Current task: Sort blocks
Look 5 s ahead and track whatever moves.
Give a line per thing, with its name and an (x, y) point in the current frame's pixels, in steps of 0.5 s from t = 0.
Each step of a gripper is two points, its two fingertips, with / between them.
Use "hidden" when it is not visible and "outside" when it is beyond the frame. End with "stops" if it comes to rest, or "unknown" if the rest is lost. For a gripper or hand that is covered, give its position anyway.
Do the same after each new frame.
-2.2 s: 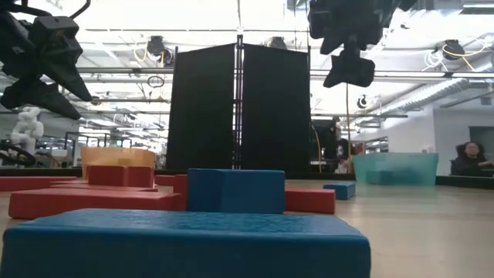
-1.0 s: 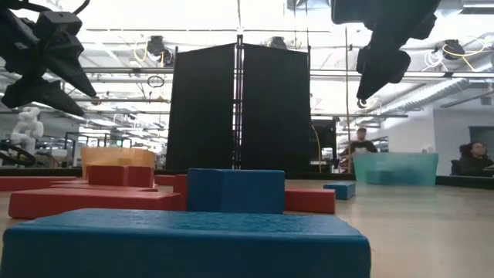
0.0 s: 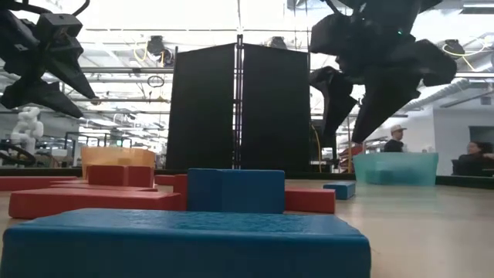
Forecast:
flat blue block: (340, 190) (340, 190) (340, 190) (346, 191) (330, 174) (345, 145) (363, 123) (389, 131) (388, 139) (388, 168) (388, 168)
robot's right gripper: (351, 143)/(325, 139) (351, 169)/(319, 159) (359, 201)/(323, 188) (353, 200)/(343, 196) (338, 182)/(333, 180) (341, 143)/(337, 143) (369, 121)/(370, 122) (390, 132)/(393, 133) (383, 133)/(388, 133) (380, 133)/(394, 134) (373, 131)/(386, 133)

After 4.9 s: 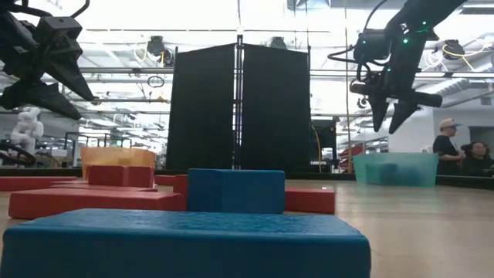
robot's right gripper: (376, 132)/(389, 133) (364, 127)/(378, 130) (358, 126)/(377, 131) (316, 94)/(329, 108) (250, 38)/(257, 67) (195, 50)/(205, 78) (214, 130)/(237, 140) (195, 166)/(229, 175) (216, 204)/(245, 204) (250, 192)/(257, 192) (330, 116)/(332, 115)

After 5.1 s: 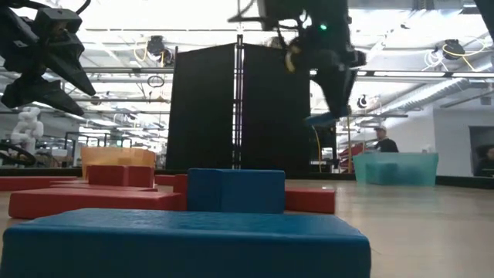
flat blue block: (327, 117) (389, 119) (389, 142) (393, 155) (396, 168) (398, 173) stops
thick blue block: (236, 192) (236, 192) (236, 192) (236, 192) (236, 192) (236, 192) (235, 190) (225, 186) (210, 191) (204, 193) (204, 165)
wide flat red block: (96, 205) (96, 205) (96, 205) (96, 205) (96, 205) (96, 205) (95, 205) (92, 205) (84, 205) (81, 205) (78, 205)
robot's left gripper: (82, 114)/(94, 95) (79, 115)/(92, 96) (81, 114)/(93, 96) (80, 115)/(93, 97) (80, 115)/(92, 97) (81, 115)/(93, 97) (80, 117)/(93, 99) (80, 121)/(92, 104) stops
robot's right gripper: (339, 115)/(342, 114) (396, 120)/(399, 119) (392, 142)/(396, 141) (382, 146)/(397, 145) (348, 109)/(362, 124) outside/(258, 42) (260, 42)/(228, 89) (283, 205)/(239, 201) (250, 209)/(219, 202) (229, 199)/(195, 193) (217, 199)/(202, 194)

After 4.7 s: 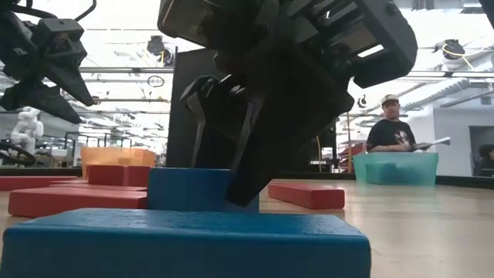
thick blue block: (203, 193) (205, 146) (207, 98) (244, 96) (293, 83) (347, 90) (375, 132) (383, 158) (384, 162) stops
wide flat red block: (80, 205) (76, 205) (71, 205) stops
robot's right gripper: (228, 200)/(196, 193) (222, 199)/(213, 196) (218, 115)/(213, 118) (251, 93)/(248, 93) (296, 85)/(297, 86) (351, 85)/(355, 84) (371, 129)/(377, 129) (381, 153)/(391, 153) (348, 125)/(366, 133) (297, 9)/(301, 45) (243, 31)/(243, 82)

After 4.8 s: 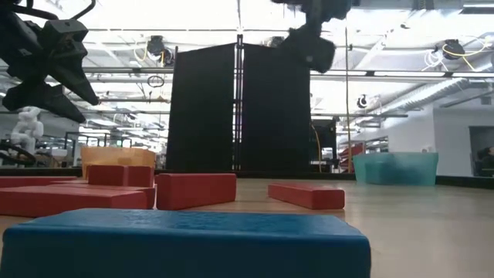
long blue block: (186, 248) (186, 248) (186, 248) (185, 248) (183, 248) (206, 232) (265, 192) (310, 153) (355, 115) (386, 103) (396, 129)
robot's right gripper: (274, 2)/(274, 55) (201, 66)/(203, 108) (194, 90)/(198, 134) (122, 110)/(162, 164) outside outside (232, 199)/(239, 195) (300, 87)/(300, 86) (330, 88)/(332, 87) (378, 105)/(383, 104) (378, 138)/(385, 138)

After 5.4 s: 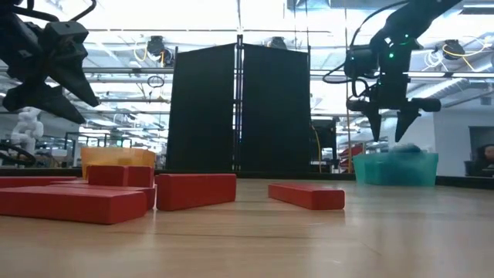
long blue block: (404, 151) (421, 160) stops
small red block: hidden hidden hidden hidden hidden hidden (120, 152) (148, 111) (197, 65) hidden hidden
robot's left gripper: (84, 121)/(97, 105) (106, 95)/(113, 71) (143, 78)/(144, 57) (141, 134)/(119, 139) (120, 170)/(82, 176) (105, 208)/(72, 214) (96, 200)/(93, 201) (161, 125)/(161, 125) (244, 23)/(244, 22) outside outside
robot's right gripper: (377, 142)/(396, 142) (343, 114)/(356, 121) (339, 31)/(344, 51) outside/(409, 22) outside/(422, 13) outside/(430, 6) outside/(428, 1) outside/(415, 3) outside/(393, 9) outside outside

